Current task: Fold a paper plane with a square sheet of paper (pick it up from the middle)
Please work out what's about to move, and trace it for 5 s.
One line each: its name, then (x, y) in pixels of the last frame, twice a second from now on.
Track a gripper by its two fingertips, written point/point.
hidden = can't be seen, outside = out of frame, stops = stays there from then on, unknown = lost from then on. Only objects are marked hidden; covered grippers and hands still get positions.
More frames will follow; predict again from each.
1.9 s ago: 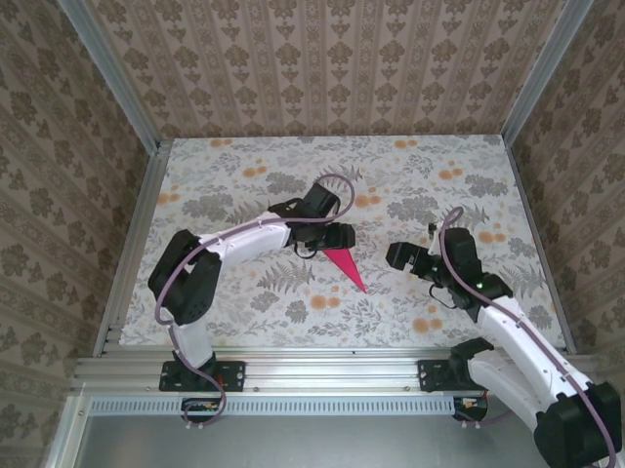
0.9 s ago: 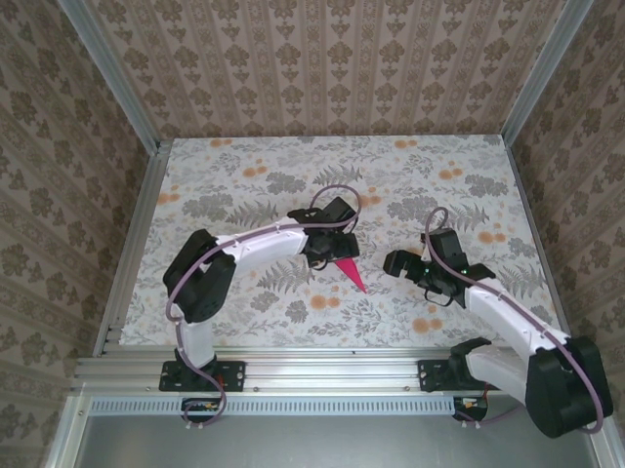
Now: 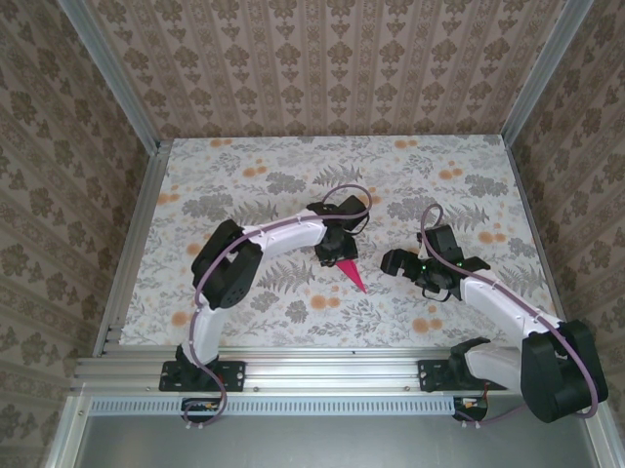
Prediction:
red paper plane: (339, 254) (337, 254) (336, 256) (335, 256) (336, 256) (336, 256) (335, 256) (335, 256) (356, 243) (363, 242) (366, 246)
robot's left gripper: (331, 261)/(347, 257) (332, 261)/(332, 261) (325, 259)/(325, 259) (327, 259)/(327, 259) (326, 259)/(327, 259) (326, 259)/(326, 259) (326, 260)/(326, 259) (326, 260)/(326, 260) (318, 251)/(335, 248) (295, 252)/(319, 247) (290, 252)/(315, 246)
robot's right gripper: (385, 265)/(414, 277) (378, 267)/(403, 278) (360, 267)/(374, 272) (340, 266)/(356, 271) (334, 265)/(350, 270) (333, 268)/(345, 271) (338, 277)/(346, 278) (340, 275)/(342, 275) (360, 263)/(360, 263) (375, 257)/(375, 257) (373, 265)/(377, 264)

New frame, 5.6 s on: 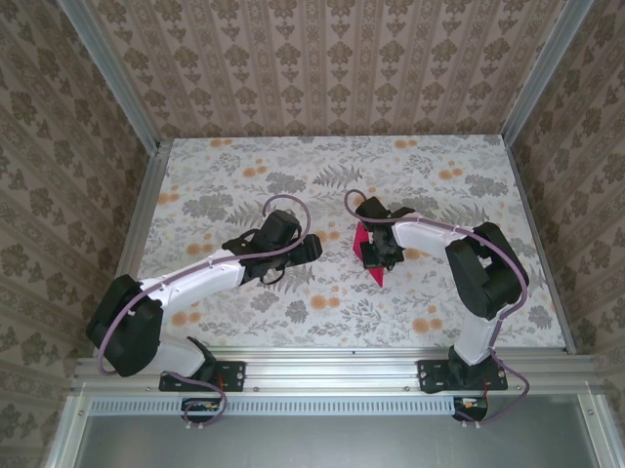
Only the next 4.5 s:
red paper plane: (369, 250) (364, 240) (358, 231) (353, 223) stops
robot's left gripper: (290, 252)/(315, 247) (286, 254)/(312, 248) (277, 253)/(309, 245) (274, 255)/(307, 247) (268, 255)/(301, 249) (230, 240)/(267, 233) (167, 239)/(203, 225) (150, 236)/(186, 223) (168, 219)/(203, 212) (186, 226)/(219, 224)
robot's right gripper: (374, 265)/(374, 265) (364, 238)/(364, 238) (358, 238)/(360, 238) (356, 239)/(363, 239) (360, 210)/(380, 210) (424, 219)/(463, 221) (434, 225)/(470, 229) (420, 224)/(453, 225) (421, 216)/(455, 218) (421, 216)/(455, 218)

